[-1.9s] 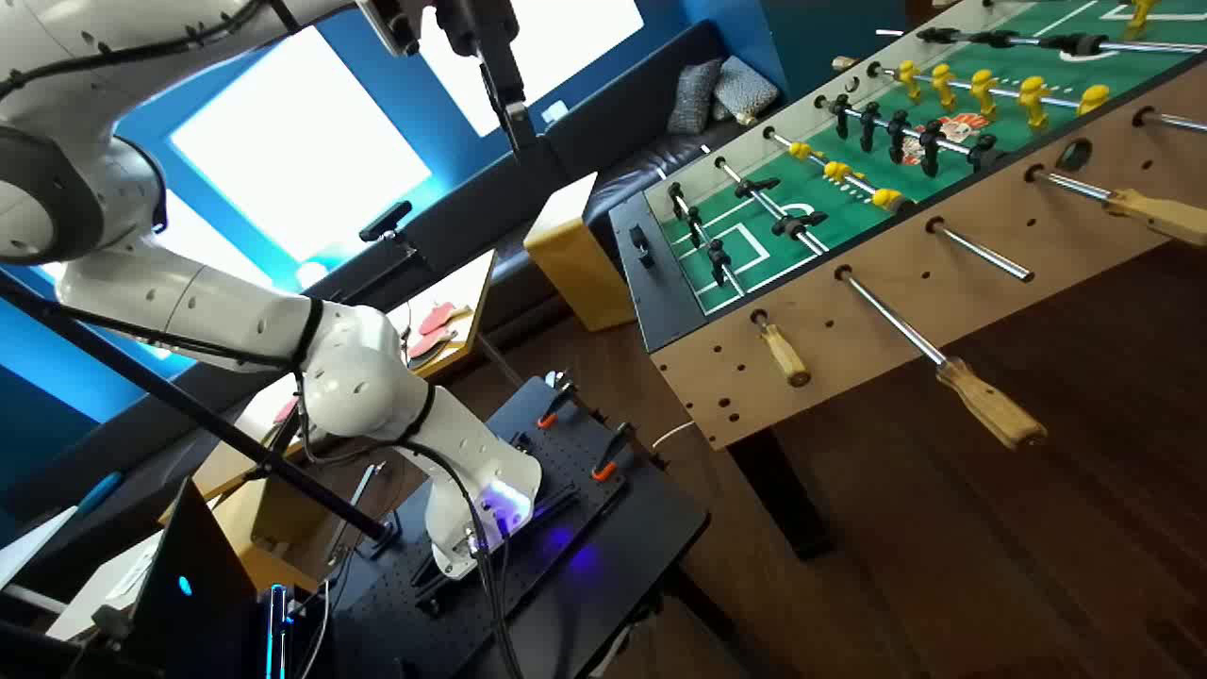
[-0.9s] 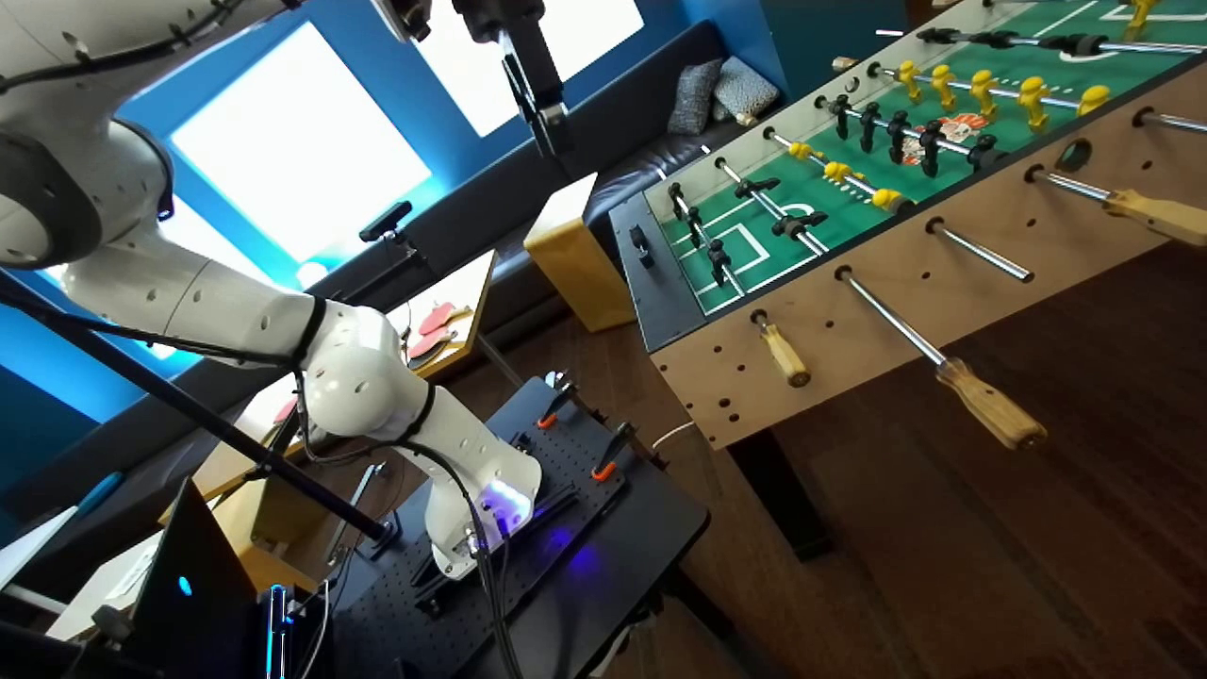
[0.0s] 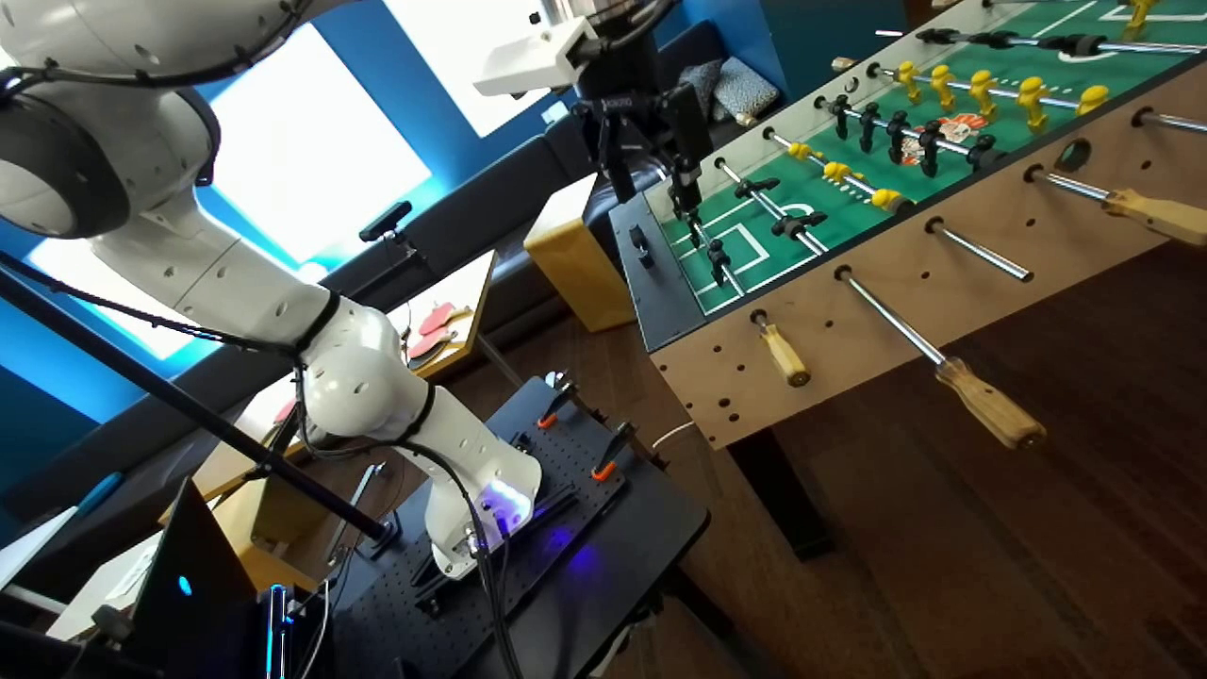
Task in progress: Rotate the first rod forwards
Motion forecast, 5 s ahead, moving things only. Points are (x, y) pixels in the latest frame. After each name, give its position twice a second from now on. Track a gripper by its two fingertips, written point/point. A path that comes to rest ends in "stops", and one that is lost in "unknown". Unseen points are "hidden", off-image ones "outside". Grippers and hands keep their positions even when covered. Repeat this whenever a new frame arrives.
gripper: (694, 202)/(633, 197) (717, 235)/(650, 212) (749, 302)/(687, 269) (768, 358)/(715, 320) (771, 366)/(719, 325) (768, 404)/(724, 361) (792, 397)/(755, 360) (814, 393)/(777, 358) (816, 395)/(780, 361) (814, 395)/(779, 361) (814, 385)/(781, 351)

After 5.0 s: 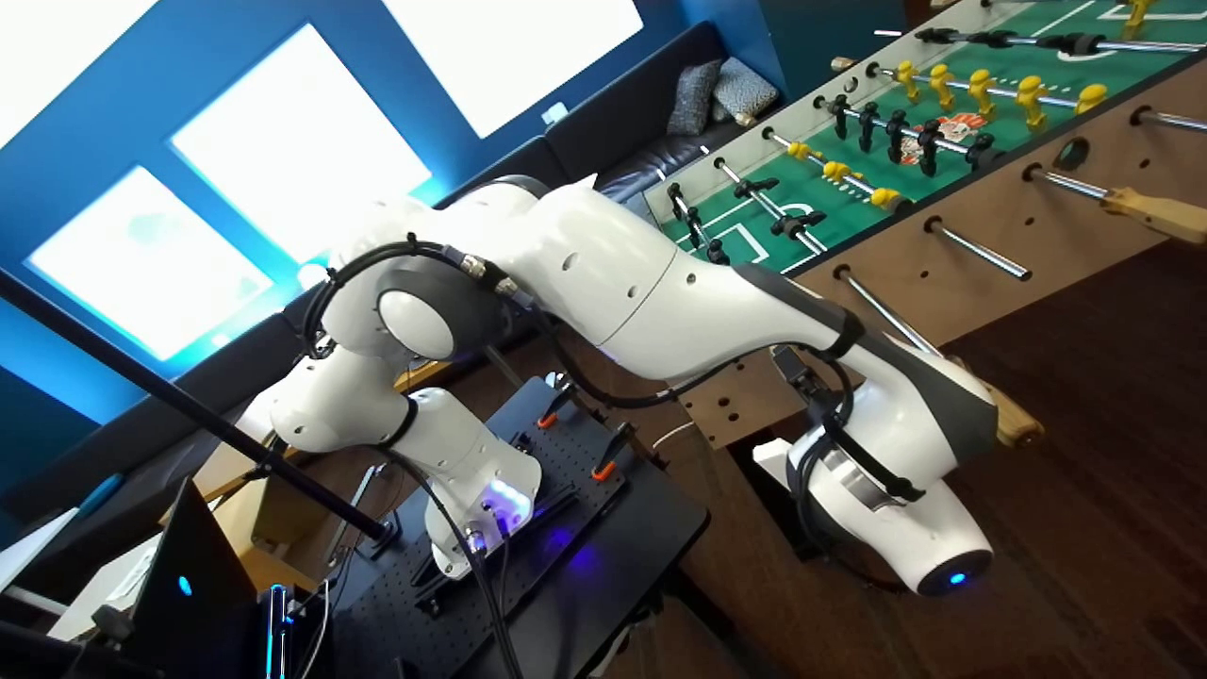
gripper: (814, 385)/(781, 351) (798, 367)/(781, 350) (793, 365)/(781, 349) (790, 366)/(783, 348) (790, 367)/(784, 348) (786, 368)/(788, 347) stops

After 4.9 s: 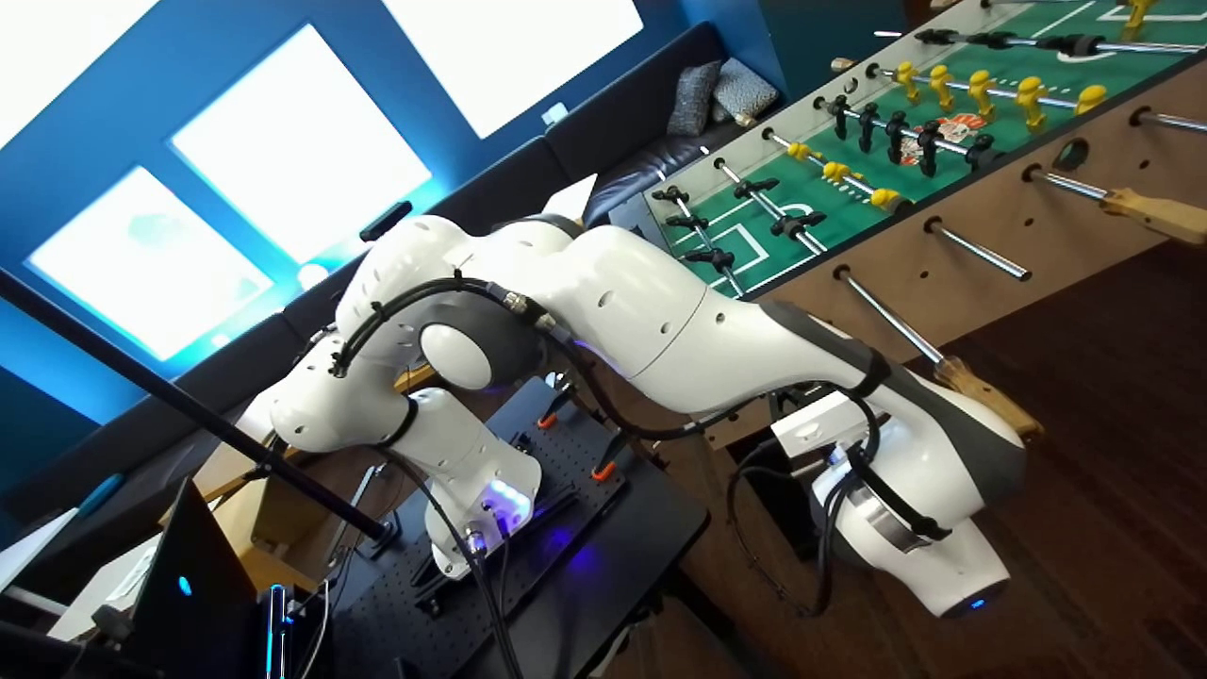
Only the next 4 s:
gripper: (778, 371)/(801, 358) (777, 370)/(801, 359) (778, 369)/(802, 365) (778, 366)/(799, 370) (778, 366)/(798, 371) (776, 365)/(798, 371) (761, 366)/(806, 379) (759, 373)/(809, 392) (740, 376)/(799, 398)

